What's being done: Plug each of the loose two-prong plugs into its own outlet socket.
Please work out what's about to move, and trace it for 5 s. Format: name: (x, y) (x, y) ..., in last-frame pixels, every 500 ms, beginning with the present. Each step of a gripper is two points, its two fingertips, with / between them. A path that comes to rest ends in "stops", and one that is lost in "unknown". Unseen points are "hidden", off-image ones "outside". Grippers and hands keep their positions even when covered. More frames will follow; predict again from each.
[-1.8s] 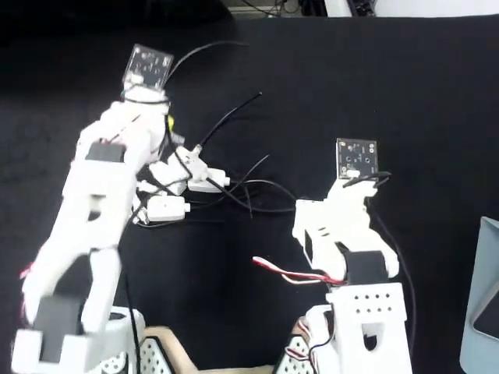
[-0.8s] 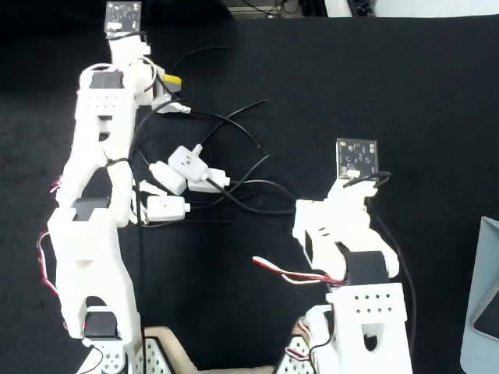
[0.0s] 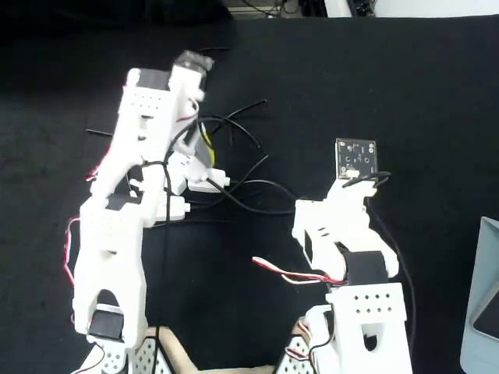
white outlet socket with black cord: (167, 208) (167, 208) (167, 208) (167, 209) (167, 212) (159, 222) (162, 245) (162, 247) (161, 250) stops
left gripper: (212, 166)/(195, 165) (203, 193)/(192, 190) (196, 231)/(172, 218) (177, 231)/(159, 210) (180, 225)/(163, 209) (172, 231)/(155, 217) (177, 256)/(157, 239) (176, 258)/(157, 242) (172, 257)/(156, 243) stops

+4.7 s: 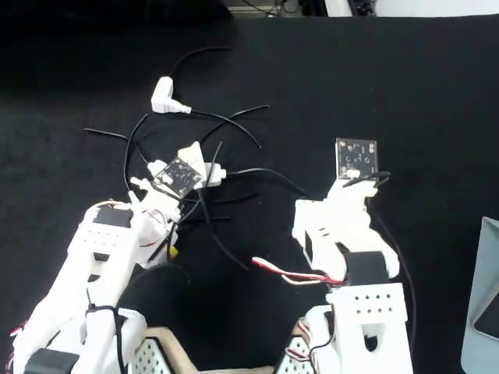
white outlet socket with black cord: (159, 249) (159, 251) (159, 251) (158, 251) (168, 259) (175, 270) (169, 262) (160, 249) (160, 250) (158, 252) hidden
white outlet socket with black cord: (193, 168) (193, 168) (194, 171) (195, 176) (196, 178) (196, 178) (196, 178) (195, 176) stops
left gripper: (172, 258)/(154, 243) (171, 261)/(154, 245) (170, 260)/(154, 245) (168, 257)/(153, 244) (173, 259)/(156, 248) (185, 282)/(164, 265) (183, 279)/(163, 261) (172, 256)/(155, 243) (172, 251)/(154, 242) (174, 258)/(155, 245) (180, 260)/(160, 249)

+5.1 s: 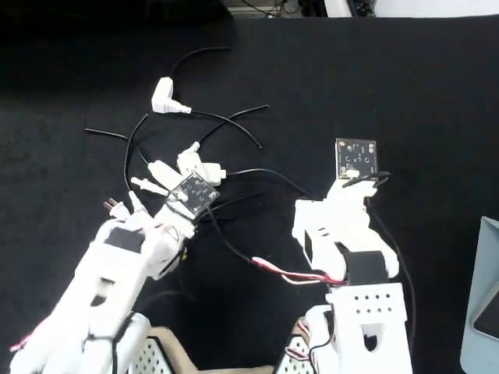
left gripper: (181, 259)/(161, 249) (173, 245)/(160, 242) (174, 254)/(163, 249) (175, 255)/(164, 251) (152, 252)/(141, 249) (114, 249)/(102, 248) (75, 245)/(64, 248) (67, 245)/(56, 248) stops
right gripper: (310, 210)/(321, 210) (310, 210)/(321, 210) (305, 212)/(316, 212) (302, 213)/(313, 213) (270, 213)/(282, 210) (216, 214)/(231, 206) (162, 216)/(179, 202) (141, 217)/(158, 202) (135, 218)/(147, 207) (148, 212)/(158, 203) (183, 215)/(193, 206)

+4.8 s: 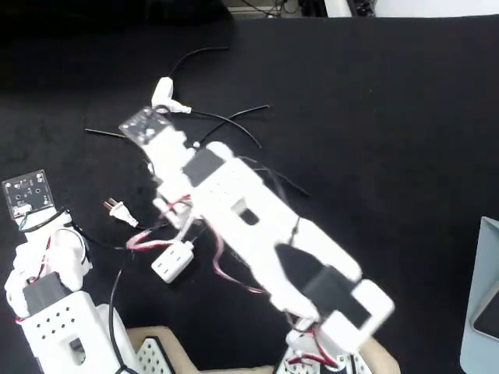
white outlet socket with black cord: (173, 263) (173, 263) (173, 263) (173, 263) (173, 263) (173, 263) (173, 263) (186, 246) (191, 247) stops
white two-prong plug with black cord: hidden hidden hidden hidden (274, 200) (288, 207) (292, 209) (299, 207) (299, 207) (247, 217) (195, 228)
white two-prong plug with black cord: hidden hidden hidden (191, 192) (191, 192) (191, 192) (191, 192) hidden hidden hidden (183, 203)
left gripper: (67, 245)/(56, 248) (68, 245)/(57, 248) (68, 245)/(57, 248) (69, 245)/(58, 249) (90, 235)/(76, 239) (149, 252)/(127, 258) (181, 271)/(159, 259) (198, 254)/(179, 240) (212, 252)/(185, 240) (168, 236)/(141, 231) (124, 221)/(97, 222)
right gripper: (166, 210)/(176, 202) (209, 222)/(219, 213) (252, 233)/(261, 225) (278, 238)/(288, 230) (273, 216)/(284, 211) (282, 213)/(296, 210) (285, 213)/(301, 210) (291, 211)/(306, 209) (291, 211)/(306, 209) (240, 224)/(255, 218) (189, 236)/(203, 228)

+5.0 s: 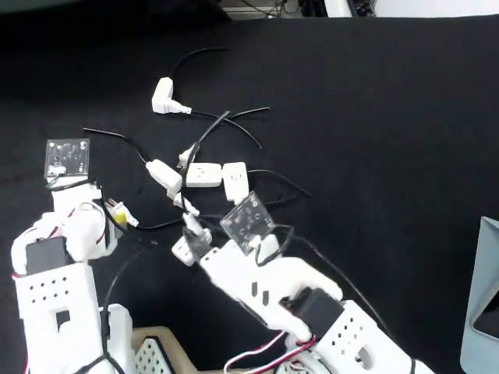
white outlet socket with black cord: (191, 247) (191, 247) (191, 246) (191, 244) (191, 242) (193, 236) (194, 235) (196, 239) (198, 242) hidden (167, 183)
white outlet socket with black cord: (235, 182) (235, 182) (235, 182) (235, 182) (235, 182) (235, 182) (235, 182) (235, 182) (235, 182) (235, 179) (232, 167)
white two-prong plug with black cord: (195, 228) (191, 234) (192, 238) (197, 239) (197, 242) (184, 247) (185, 245) (189, 249) (192, 253) hidden (183, 200)
left gripper: (124, 221)/(97, 222) (158, 212)/(134, 218) (161, 202)/(137, 213) (142, 191)/(120, 206) (127, 184)/(105, 201) stops
right gripper: (189, 236)/(203, 228) (188, 243)/(201, 235) (188, 247)/(201, 238) (189, 249)/(203, 240) (187, 252)/(202, 242) (178, 253)/(193, 244) (179, 251)/(193, 242) (184, 256)/(198, 246) (188, 259)/(201, 248) (181, 245)/(195, 235) (163, 198)/(182, 187)

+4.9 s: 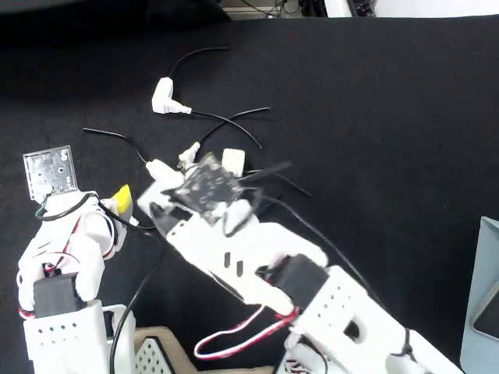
white outlet socket with black cord: (160, 195) (193, 137) (212, 95) (204, 85) (194, 86) stops
white outlet socket with black cord: (232, 167) hidden hidden hidden hidden (232, 156) stops
white two-prong plug with black cord: (179, 213) (203, 148) (215, 100) (199, 82) (182, 74) stops
white two-prong plug with black cord: hidden hidden (183, 203) (183, 203) (183, 203) (183, 203) (183, 203) (183, 203) (183, 203) hidden (306, 171)
left gripper: (128, 185)/(106, 203) (128, 185)/(106, 203) (128, 186)/(106, 203) (129, 187)/(107, 204) (124, 187)/(102, 204) (112, 187)/(91, 205) (106, 188)/(86, 206) stops
right gripper: (157, 210)/(176, 199) (187, 147)/(206, 139) (203, 101)/(222, 95) (200, 97)/(222, 91) (206, 134)/(228, 128) (210, 192)/(227, 184) (187, 211)/(202, 199) (177, 211)/(190, 199) (200, 200)/(212, 193) (264, 175)/(276, 174) (299, 172)/(311, 177)

